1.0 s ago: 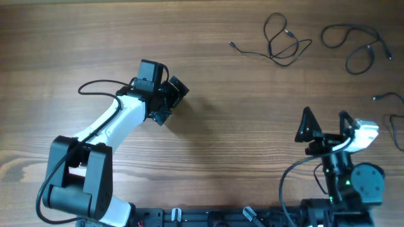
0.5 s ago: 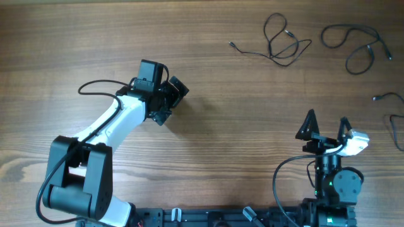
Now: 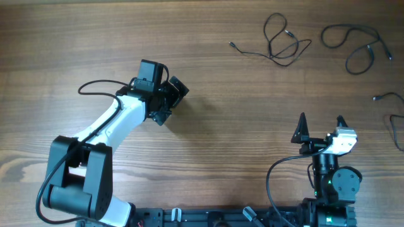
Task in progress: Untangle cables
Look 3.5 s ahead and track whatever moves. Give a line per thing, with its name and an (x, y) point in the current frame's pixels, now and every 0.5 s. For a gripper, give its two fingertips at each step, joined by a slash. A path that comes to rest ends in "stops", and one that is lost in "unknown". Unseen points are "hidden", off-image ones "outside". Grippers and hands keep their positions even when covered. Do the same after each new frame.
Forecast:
robot's left gripper: (170, 112)/(188, 91) (170, 112)/(188, 91) (170, 112)/(187, 91) (143, 94)/(171, 88) (124, 126)/(152, 124) (124, 119)/(152, 121) stops

